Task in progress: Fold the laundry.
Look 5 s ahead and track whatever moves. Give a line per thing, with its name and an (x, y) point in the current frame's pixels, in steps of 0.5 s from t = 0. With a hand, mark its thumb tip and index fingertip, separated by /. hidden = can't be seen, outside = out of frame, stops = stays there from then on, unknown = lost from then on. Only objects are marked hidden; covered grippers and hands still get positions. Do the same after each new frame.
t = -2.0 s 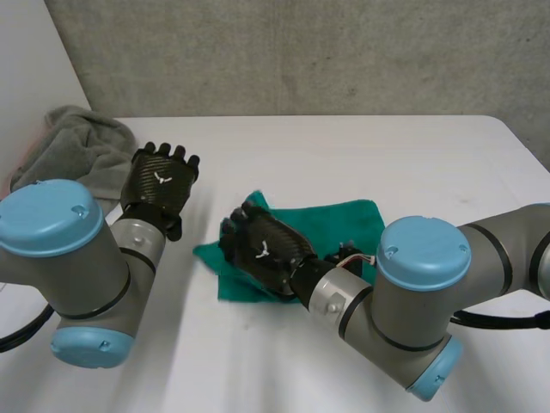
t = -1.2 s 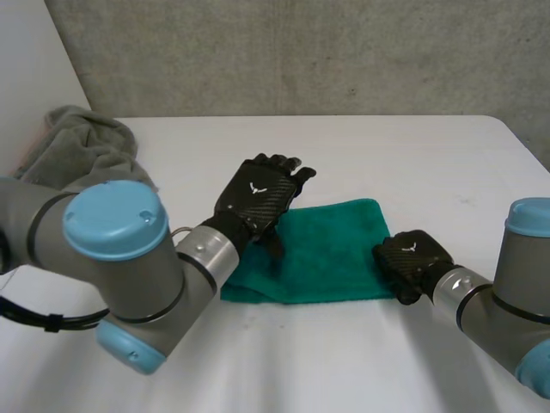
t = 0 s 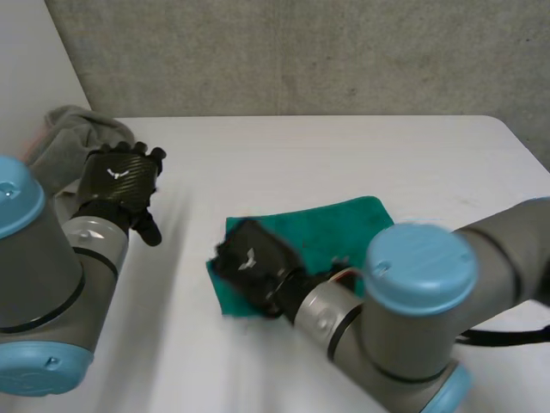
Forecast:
green towel: (310, 257) (310, 257) (299, 262) (288, 267) (277, 272) (276, 274) (275, 277) (274, 278) (290, 253) (378, 204) (502, 181)
left robot hand: (155, 242)/(162, 152) (180, 256)/(193, 169) (185, 245)/(198, 157) (191, 235)/(203, 144) (197, 224)/(207, 132) (219, 230)/(245, 139) (240, 237)/(284, 146) (252, 244)/(304, 154) (249, 249)/(299, 161) stops
right robot hand: (236, 293)/(214, 267) (419, 278)/(398, 225) (382, 274)/(353, 211) (344, 270)/(309, 197) (306, 266)/(264, 183) (319, 290)/(287, 211) (332, 314)/(310, 239) (331, 321)/(317, 255) (336, 271)/(325, 225) (421, 208)/(418, 178) (541, 200)/(547, 170)

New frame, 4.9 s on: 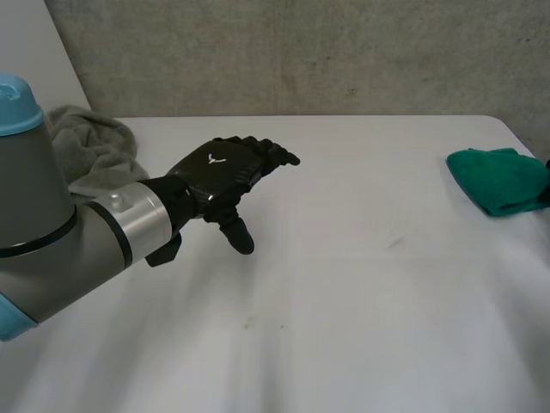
gray towel: (82, 168) (82, 168) (82, 168) (87, 155) (127, 139) (217, 211) (253, 239) stops
left robot hand: (248, 251)/(298, 162) (248, 250)/(297, 161) (216, 201)/(248, 107) (163, 160)/(182, 104) (205, 160)/(215, 129) (181, 204)/(198, 141) (162, 213)/(184, 147) (160, 206)/(185, 148) (162, 207)/(188, 147) (162, 209)/(189, 148) (166, 210)/(194, 149)
right robot hand: (541, 200)/(547, 170) outside (486, 62)/(471, 13) (421, 179)/(391, 117) (382, 262)/(346, 188) (370, 281)/(334, 207) (333, 314)/(301, 240) (314, 315)/(287, 256) (313, 299)/(288, 243) (300, 302)/(279, 242) (294, 303)/(277, 241)

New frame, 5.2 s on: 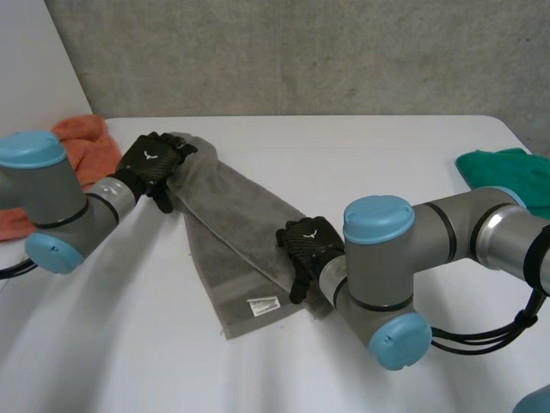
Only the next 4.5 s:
gray towel: (253, 239) (263, 240) (273, 241) (283, 239) (293, 234) (279, 167) (265, 154) (267, 211) (269, 214) (270, 218)
left robot hand: (168, 211)/(196, 150) (177, 210)/(204, 150) (185, 209)/(212, 151) (182, 210)/(206, 157) (159, 214)/(178, 171) (165, 172)/(179, 138) (169, 251)/(187, 215) (159, 258)/(174, 224) (141, 270)/(153, 239) (123, 282)/(132, 254)
right robot hand: (296, 300)/(279, 238) (315, 258)/(297, 206) (334, 216)/(314, 174) (362, 191)/(341, 157) (404, 191)/(382, 162) (401, 167)/(382, 139) (391, 244)/(363, 207) (398, 248)/(372, 212) (411, 254)/(387, 218) (423, 261)/(401, 225)

